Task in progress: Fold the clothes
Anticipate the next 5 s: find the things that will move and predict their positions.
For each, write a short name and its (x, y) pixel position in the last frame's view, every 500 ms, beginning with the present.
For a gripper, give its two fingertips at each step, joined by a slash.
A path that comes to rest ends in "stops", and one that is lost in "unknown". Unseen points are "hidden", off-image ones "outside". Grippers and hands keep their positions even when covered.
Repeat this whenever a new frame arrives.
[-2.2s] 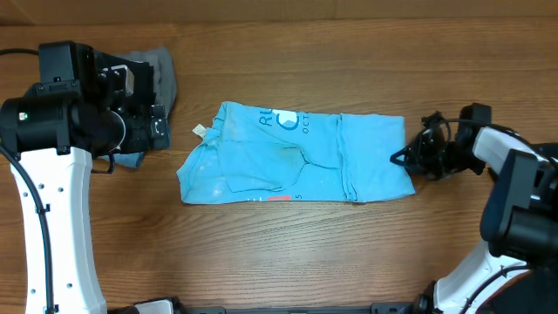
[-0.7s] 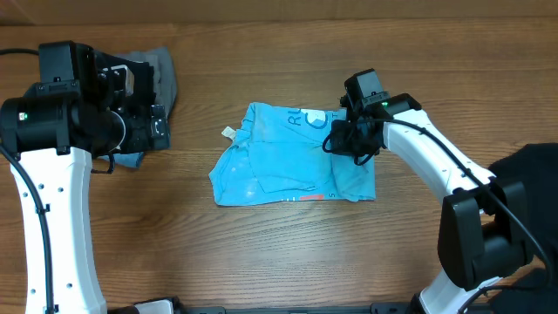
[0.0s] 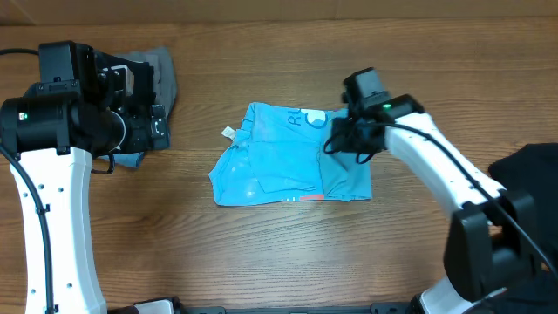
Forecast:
robot's left gripper: (118, 141)/(168, 132) (118, 141)/(168, 132) (118, 141)/(168, 132) (120, 139)/(169, 128) (194, 166)/(230, 156) (244, 146)/(270, 142) (231, 167)/(232, 166) (306, 161)/(326, 165) (284, 170)/(303, 175) (278, 157)/(278, 157) (270, 162)/(277, 164)
robot's right gripper: (333, 142)/(349, 143) (336, 137)/(336, 137) (330, 145)/(332, 146) (335, 153)/(341, 155) (349, 133)/(368, 139) (349, 137)/(368, 143) (359, 140)/(379, 145) (361, 138)/(382, 143) (363, 138)/(387, 144) (398, 135)/(419, 146) (386, 132)/(405, 141)

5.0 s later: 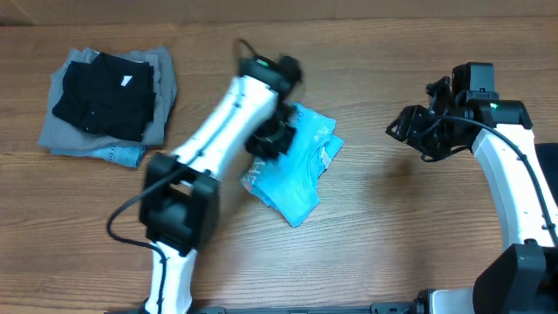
light blue T-shirt: (291, 162) (281, 168) (273, 173) (274, 174) (269, 161) (208, 70) (144, 57) (117, 54) (125, 86) (95, 101) (92, 103)
robot's left gripper: (270, 162)/(277, 164) (244, 200)/(245, 200) (230, 153)/(256, 153) (255, 155)/(276, 153) (281, 162)/(282, 162) (194, 55)/(194, 54) (77, 27)/(77, 25) (102, 16)/(102, 13) (91, 65)/(92, 63) (62, 122)/(74, 108) (43, 80)/(44, 79)
robot's right gripper: (386, 132)/(405, 141) (336, 142)/(352, 145) (306, 167)/(317, 168) (309, 174)/(314, 176) (321, 177)/(326, 179) (348, 168)/(353, 171) stops

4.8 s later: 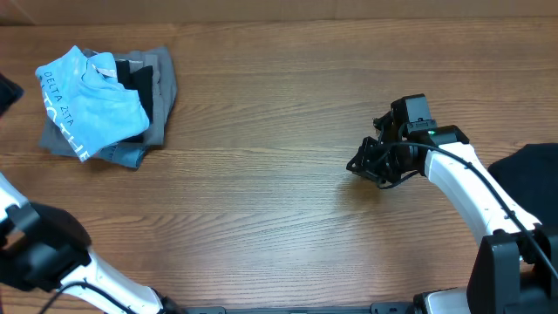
robot's left gripper: (8, 104)/(22, 90) (127, 108)/(132, 105) (66, 63)/(95, 52) (53, 115)/(125, 115) (57, 119)/(129, 119) (57, 117)/(129, 118) (58, 117)/(129, 117) (58, 117)/(129, 117) (58, 117)/(129, 117) (81, 108)/(154, 123) (136, 153)/(195, 171)
robot's right gripper: (348, 167)/(353, 170) (347, 167)/(352, 170) (348, 162)/(354, 164) (400, 135)/(448, 123) (407, 174)/(457, 166) (433, 158)/(490, 154) (395, 181)/(440, 174) (386, 183)/(428, 174) stops

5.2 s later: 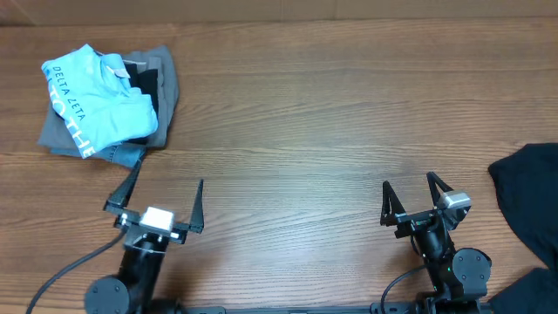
robot's left gripper: (142, 163)/(199, 178) (155, 170)/(207, 184) (167, 179)/(213, 193) stops

